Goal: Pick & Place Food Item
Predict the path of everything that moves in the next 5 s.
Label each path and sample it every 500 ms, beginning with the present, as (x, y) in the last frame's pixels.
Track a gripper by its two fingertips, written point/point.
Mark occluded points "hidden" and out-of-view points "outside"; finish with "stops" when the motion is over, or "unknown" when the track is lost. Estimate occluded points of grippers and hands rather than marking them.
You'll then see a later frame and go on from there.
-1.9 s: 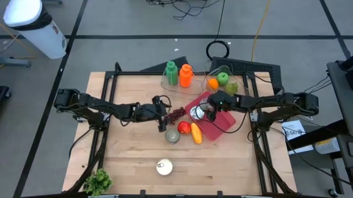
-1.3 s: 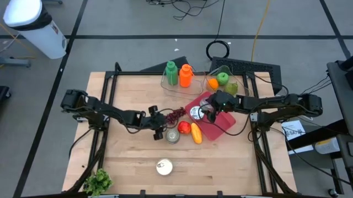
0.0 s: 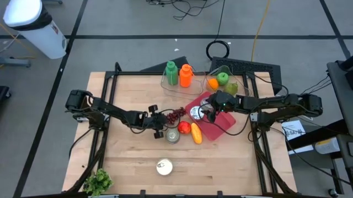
bunch of purple grapes: (175, 115) (174, 116) (173, 117) (173, 118) (174, 117) (175, 117) (175, 117) (186, 110) (207, 95) (218, 86) (220, 86)
robot's left gripper: (165, 118)/(166, 122) (165, 119)/(166, 121) (165, 118)/(165, 118) (170, 114)/(170, 114) (173, 113)/(173, 113) (174, 113)/(174, 114) (175, 114)/(175, 115) (169, 114)/(170, 117) (168, 111)/(169, 114) (170, 106)/(171, 109) (171, 105)/(172, 108)
robot's right gripper: (200, 110)/(204, 101) (200, 110)/(204, 101) (200, 110)/(204, 100) (192, 114)/(194, 103) (181, 118)/(183, 106) (172, 120)/(173, 109) (172, 115)/(172, 114) (181, 115)/(181, 115) (214, 86)/(214, 86) (224, 80)/(224, 80) (226, 79)/(226, 79)

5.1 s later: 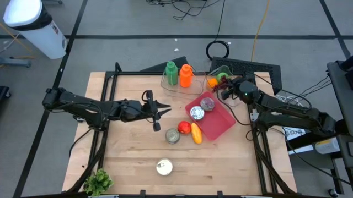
bunch of purple grapes: (221, 85) (222, 88) (226, 93) (230, 98) stops
red apple: (184, 128) (184, 128) (184, 128) (184, 128) (184, 128) (184, 128) (184, 128) (188, 128) (189, 129) (189, 129) (191, 124)
oblong yellow-orange fruit: (196, 133) (196, 133) (196, 133) (196, 133) (196, 133) (196, 133) (196, 133) (199, 139) (202, 145) (204, 147) (204, 147)
grey tin can: (173, 136) (173, 136) (173, 136) (173, 136) (173, 136) (173, 136) (173, 136) (173, 136) (173, 136) (172, 136) (166, 138)
robot's left gripper: (171, 105)/(172, 109) (171, 105)/(172, 107) (171, 103)/(172, 106) (172, 105)/(173, 107) (180, 114)/(181, 117) (184, 124)/(185, 127) (183, 124)/(187, 132) (184, 122)/(190, 131) (185, 126)/(190, 136) (183, 126)/(186, 134) (187, 115)/(190, 126)
robot's right gripper: (227, 79)/(227, 79) (227, 80)/(227, 80) (222, 84)/(224, 83) (215, 88)/(222, 81) (209, 102)/(213, 93) stops

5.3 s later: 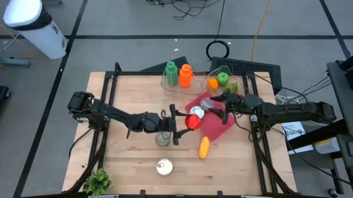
red apple: (192, 122) (194, 119) (194, 120) (194, 125) (193, 124) (199, 115) (220, 93) stops
robot's left gripper: (193, 116)/(194, 128) (193, 112)/(194, 124) (193, 116)/(193, 129) (193, 117)/(193, 130) (193, 116)/(193, 129) (188, 106)/(191, 122) stops
robot's right gripper: (208, 107)/(210, 98) (205, 120)/(203, 108) (202, 124)/(198, 109) (199, 134)/(193, 118) (193, 132)/(189, 118) (197, 122)/(196, 110) (215, 97)/(223, 89) (219, 93)/(227, 88) (219, 93)/(226, 88) (218, 94)/(226, 88) (218, 93)/(224, 88)

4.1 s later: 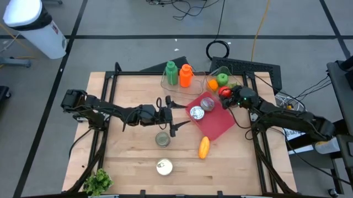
oblong yellow-orange fruit: (204, 147) (204, 147) (204, 147) (204, 147) (204, 147) (203, 145) (202, 140) (202, 133) (213, 116) (224, 98) (229, 92)
robot's right gripper: (219, 94)/(226, 89) (218, 94)/(226, 88) (216, 94)/(222, 88) (213, 111)/(213, 101) (210, 151)/(204, 138) (207, 154)/(200, 144) (203, 152)/(200, 146) (203, 130)/(203, 123) (228, 90)/(233, 85) (229, 91)/(235, 88) (229, 97)/(236, 93)

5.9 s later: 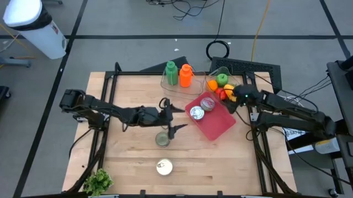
robot's left gripper: (186, 111)/(189, 124) (166, 133)/(167, 145) (160, 132)/(163, 142) (153, 130)/(157, 141) (158, 128)/(162, 141) (162, 133)/(165, 146) (164, 137)/(165, 149) (164, 139)/(164, 152) (164, 134)/(164, 147) (165, 134)/(165, 146) (165, 137)/(166, 150)
robot's right gripper: (225, 99)/(232, 93) (216, 115)/(215, 106) (203, 131)/(200, 120) stops

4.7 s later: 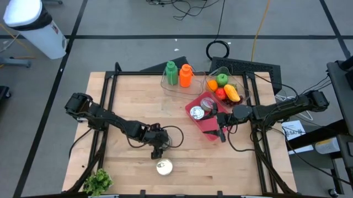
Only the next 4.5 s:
grey tin can: (164, 142) (165, 141) (165, 136) (167, 133) (168, 131) (171, 131) (173, 130) (175, 129) (177, 130) (177, 126)
robot's left gripper: (164, 137)/(165, 150) (166, 136)/(167, 149) (165, 129)/(168, 143) (161, 126)/(164, 140) (163, 125)/(166, 138) (167, 125)/(169, 138) (167, 129)/(168, 133) (167, 129)/(169, 135) (168, 128)/(171, 140) (171, 125)/(174, 137)
robot's right gripper: (202, 132)/(200, 120) (202, 132)/(200, 120) (202, 132)/(200, 120) (202, 132)/(200, 120) (202, 132)/(200, 120) (202, 132)/(200, 121) (202, 132)/(200, 121) (193, 139)/(191, 128) (183, 139)/(180, 128) (181, 132)/(178, 124)

